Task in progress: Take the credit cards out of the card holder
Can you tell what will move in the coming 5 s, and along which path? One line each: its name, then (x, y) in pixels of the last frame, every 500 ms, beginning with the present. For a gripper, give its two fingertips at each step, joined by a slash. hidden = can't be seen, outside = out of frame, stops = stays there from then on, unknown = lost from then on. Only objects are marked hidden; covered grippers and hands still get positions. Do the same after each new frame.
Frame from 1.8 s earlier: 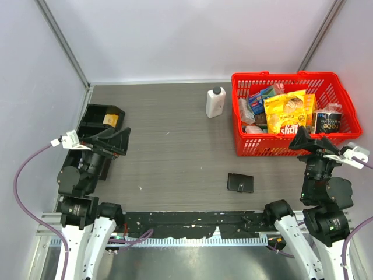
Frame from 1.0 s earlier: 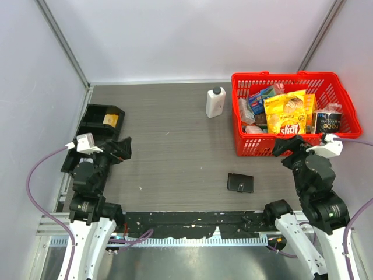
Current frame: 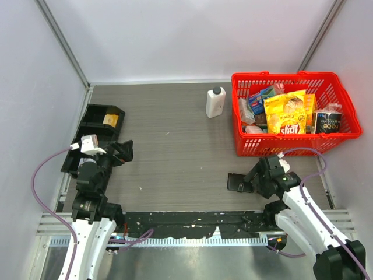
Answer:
black leather card holder: (240, 183) (229, 175) (217, 166) (218, 166) (213, 165) (185, 163) (181, 163) (183, 162) (190, 159) (198, 154) (199, 155)
robot's left gripper: (113, 144)/(131, 140) (117, 145)/(134, 138) (136, 151)/(151, 145) (143, 153)/(159, 148) (146, 152)/(162, 148) (147, 152)/(162, 147) (158, 166)/(172, 161) (167, 172)/(181, 167) (198, 158)/(212, 154) (190, 133)/(204, 134) (187, 152)/(198, 153)
robot's right gripper: (245, 180)/(257, 191) (222, 180)/(233, 186) (190, 170)/(204, 169) (210, 165)/(225, 163) (213, 173)/(228, 171) (176, 162)/(191, 158) (192, 157)/(205, 152) (201, 158)/(215, 154) (216, 151)/(231, 150) (220, 155)/(234, 154) (218, 157)/(231, 155)

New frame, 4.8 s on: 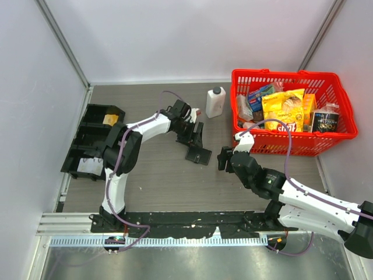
black leather card holder: (199, 155) (199, 155) (199, 155) (200, 160) (200, 162) (200, 163) (200, 163) (197, 165) (191, 168) stops
robot's left gripper: (190, 145)/(202, 147) (184, 167)/(197, 167) (198, 139)/(208, 145) (190, 158)/(199, 161) (185, 168)/(196, 166) (192, 160)/(198, 160) (192, 164)/(195, 164) (185, 171)/(186, 171) (184, 172)/(184, 172) (182, 172)/(185, 171) (179, 169)/(184, 167)
robot's right gripper: (218, 156)/(232, 155) (217, 160)/(230, 159) (220, 161)/(233, 159) (220, 162)/(233, 161) (215, 168)/(225, 168) (214, 168)/(224, 167) (213, 169)/(223, 168) (202, 166)/(212, 164) (188, 166)/(196, 164) (189, 169)/(196, 167) (191, 168)/(195, 166)

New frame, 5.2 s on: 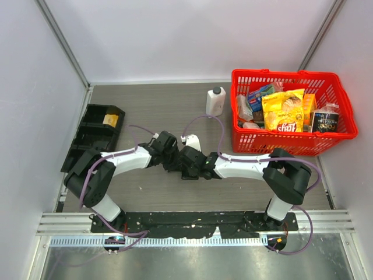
black leather card holder: (190, 168) (191, 168) (191, 168) (191, 168) (191, 168) (191, 168) (191, 169) (191, 168) (193, 167) (195, 166) (207, 163)
robot's right gripper: (191, 168)/(195, 166) (194, 166)/(195, 166) (200, 166)/(204, 165) (189, 168)/(195, 166) (194, 165)/(195, 165) (208, 166)/(209, 165) (192, 167)/(197, 164) (191, 168)/(196, 166) (196, 165)/(197, 164) (198, 164)/(199, 164) (214, 162)/(214, 162)

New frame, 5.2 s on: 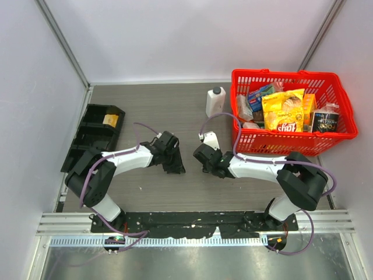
black leather card holder: (211, 162) (210, 163) (210, 163) (210, 163) (209, 163) (208, 163) (208, 163) (203, 164) stops
robot's left gripper: (180, 172)/(184, 171) (188, 167)/(198, 164) (200, 166)/(207, 164) (203, 167)/(204, 167) (202, 167)/(203, 166) (200, 166)/(201, 166) (200, 166)/(201, 165) (194, 168)/(195, 168) stops
robot's right gripper: (214, 163)/(214, 163) (212, 164)/(212, 164) (212, 164)/(212, 164) (213, 163)/(215, 163) (210, 162)/(214, 160) (212, 160)/(213, 160) (216, 159)/(216, 159) (219, 164)/(222, 163) (199, 163)/(205, 161) (202, 164)/(206, 163) (206, 162)/(206, 162)

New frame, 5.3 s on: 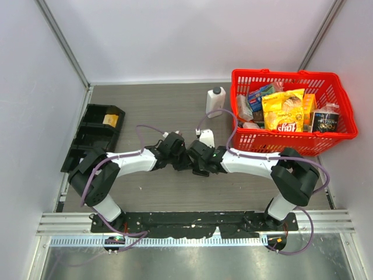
black leather card holder: (202, 165) (210, 166) (215, 167) (211, 168) (206, 168) (195, 168) (192, 168) stops
robot's left gripper: (193, 166)/(193, 166) (185, 170)/(185, 170) (190, 167)/(202, 162) (202, 167)/(210, 164) (203, 168)/(203, 168) (188, 168)/(188, 167) (184, 167)/(185, 167) (184, 167)/(184, 166) (184, 165)/(185, 165) (181, 157)/(197, 158) (188, 162)/(206, 168)
robot's right gripper: (208, 162)/(208, 162) (222, 163)/(222, 163) (219, 165)/(219, 165) (214, 165)/(214, 165) (213, 165)/(214, 165) (223, 168)/(224, 168) (205, 160)/(213, 159) (195, 162)/(204, 160) (208, 165)/(208, 165) (209, 167)/(209, 167) (209, 169)/(209, 169)

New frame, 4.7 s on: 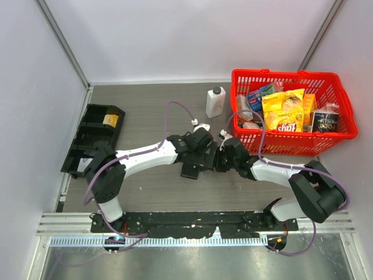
black leather card holder: (191, 167) (193, 169) (192, 169) (190, 167) (188, 167) (186, 164) (183, 161) stops
robot's left gripper: (191, 158)/(210, 162) (187, 162)/(206, 168) (186, 163)/(204, 168) (178, 164)/(197, 167) (179, 166)/(198, 169) (176, 165)/(192, 166) (170, 160)/(183, 159) (166, 161)/(183, 158) (164, 154)/(182, 150) (169, 157)/(186, 154) (166, 156)/(184, 155)

